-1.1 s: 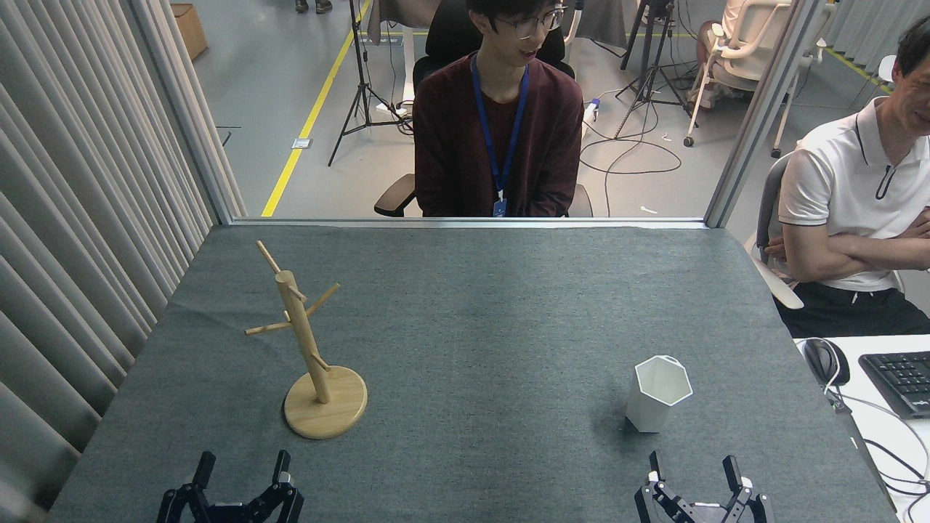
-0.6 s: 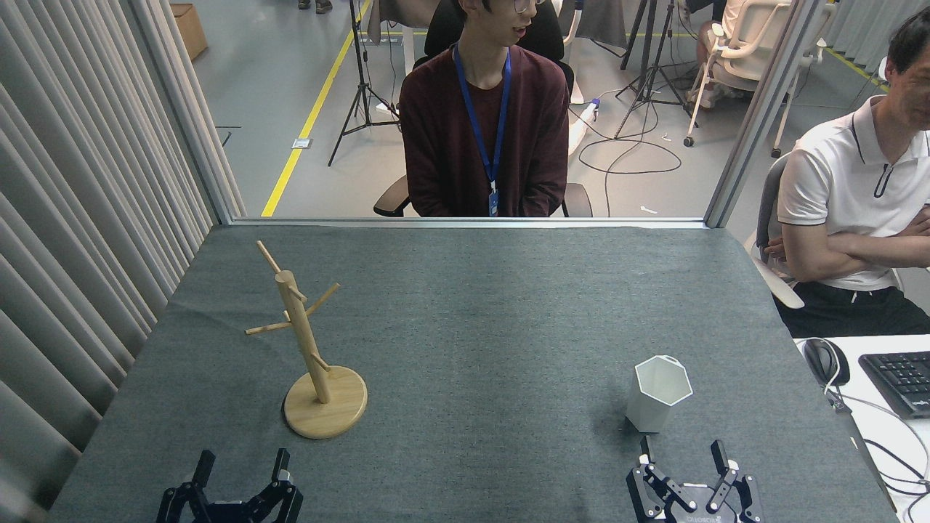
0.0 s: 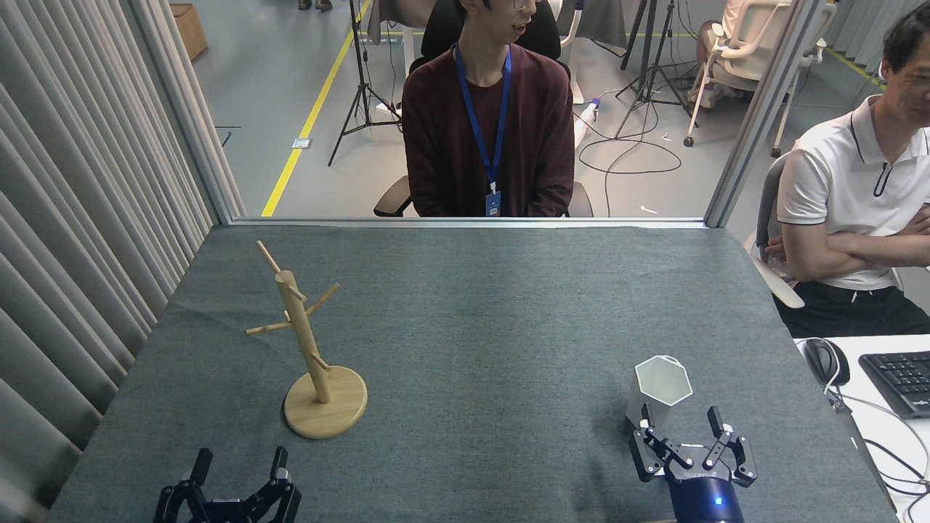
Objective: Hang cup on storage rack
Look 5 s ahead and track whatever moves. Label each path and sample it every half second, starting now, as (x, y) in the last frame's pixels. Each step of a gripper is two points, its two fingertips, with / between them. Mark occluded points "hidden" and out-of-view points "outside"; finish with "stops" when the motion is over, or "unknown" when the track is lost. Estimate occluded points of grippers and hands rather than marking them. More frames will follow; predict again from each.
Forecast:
white hexagonal cup: (658, 394) (658, 394) (659, 393) (644, 381) (577, 352) (474, 389) (418, 434) (395, 455) (394, 455) (394, 452) (377, 441)
robot's left gripper: (212, 448)/(280, 445) (210, 445)/(279, 442) (209, 445)/(278, 442) (215, 442)/(283, 441) (324, 442)/(388, 465) (372, 447)/(434, 478) (374, 445)/(436, 477) (373, 442)/(435, 473) (398, 431)/(421, 442) (397, 430)/(420, 442) (378, 422)/(398, 430)
robot's right gripper: (706, 407)/(646, 406) (695, 393)/(637, 392) (684, 384)/(635, 383) (677, 372)/(647, 371) (587, 339)/(555, 347) (463, 378)/(429, 395) (427, 421)/(390, 442) (398, 442)/(361, 467) (404, 444)/(362, 471) (432, 427)/(355, 475) (647, 388)/(578, 387)

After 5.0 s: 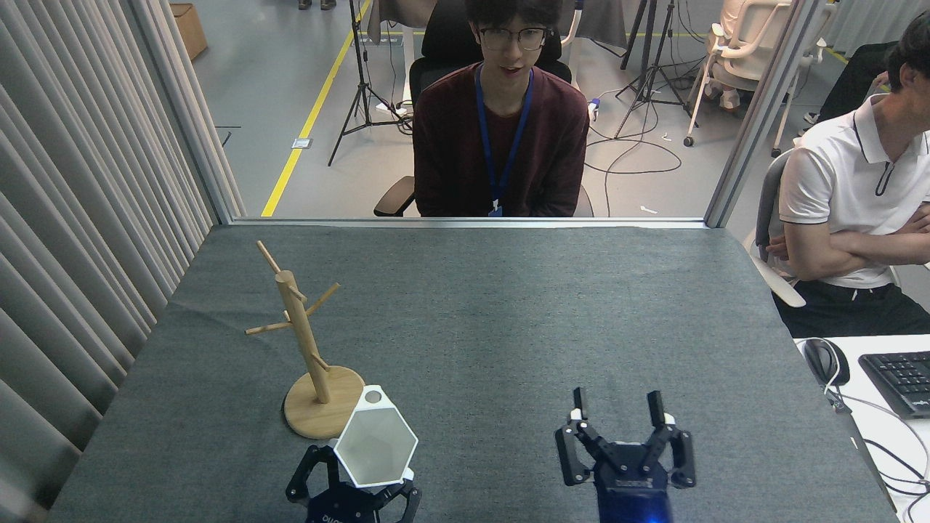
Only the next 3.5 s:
white hexagonal cup: (376, 440) (290, 404) (245, 371) (245, 361) (270, 355) (281, 362) stops
robot's left gripper: (374, 421)/(395, 429) (275, 391)/(298, 393) (214, 360)/(237, 359) (226, 352)/(250, 353) (231, 346)/(297, 355) (256, 366)/(319, 379) (235, 412)/(304, 422) (235, 430)/(305, 433)
robot's right gripper: (653, 391)/(584, 389) (684, 424)/(616, 422) (685, 425)/(617, 423) (685, 426)/(618, 424) (688, 427)/(620, 424) (694, 431)/(626, 427) (699, 430)/(631, 427) (724, 443)/(654, 444)

